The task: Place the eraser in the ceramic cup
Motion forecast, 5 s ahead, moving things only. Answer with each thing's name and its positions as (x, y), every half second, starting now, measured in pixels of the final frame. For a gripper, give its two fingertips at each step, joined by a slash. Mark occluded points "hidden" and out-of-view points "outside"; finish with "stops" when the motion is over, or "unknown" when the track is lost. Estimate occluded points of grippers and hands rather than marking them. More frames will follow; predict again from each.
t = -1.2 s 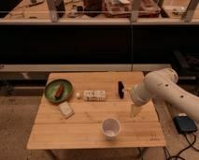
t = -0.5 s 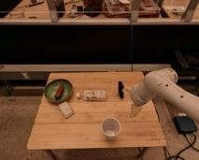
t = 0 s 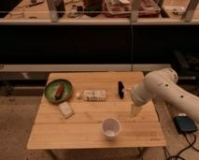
robot's right gripper: (129, 114)/(122, 92) (129, 114)/(122, 92) (132, 111)/(125, 89) (130, 96)/(122, 76) (130, 90)/(123, 72) (129, 90)/(122, 74) (126, 92)/(119, 77) (125, 95)/(118, 80) (122, 95)/(116, 83) (120, 90)/(118, 86) (117, 89)/(117, 88)

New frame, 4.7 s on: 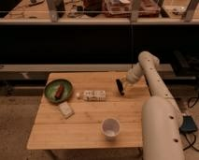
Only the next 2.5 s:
black and white eraser: (120, 87) (118, 92) (118, 99) (113, 103) (114, 113) (114, 118)
robot's right gripper: (120, 88)/(119, 87) (117, 91)/(116, 90) (117, 99)/(116, 98) (110, 102)/(109, 101) (112, 113)/(111, 112) (114, 123)/(107, 113)

